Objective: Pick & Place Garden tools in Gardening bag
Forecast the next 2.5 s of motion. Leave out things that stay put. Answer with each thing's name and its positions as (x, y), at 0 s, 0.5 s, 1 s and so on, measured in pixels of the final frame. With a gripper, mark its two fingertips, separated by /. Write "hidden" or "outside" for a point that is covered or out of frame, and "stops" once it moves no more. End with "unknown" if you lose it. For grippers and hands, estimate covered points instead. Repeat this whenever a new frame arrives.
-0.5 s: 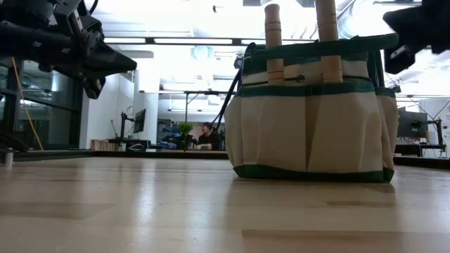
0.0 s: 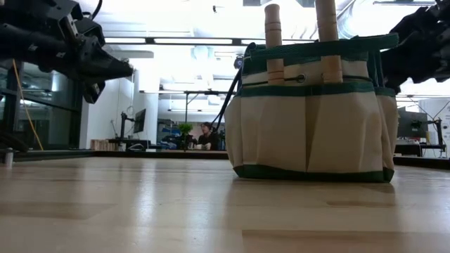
robot's left gripper: (134, 70)/(134, 70) (133, 74)/(133, 74) (135, 70)/(135, 70) (131, 65)/(131, 65) (122, 59)/(122, 59) (116, 48)/(116, 48)
robot's right gripper: (364, 65)/(364, 65) (361, 79)/(361, 79) (357, 84)/(357, 84) stops

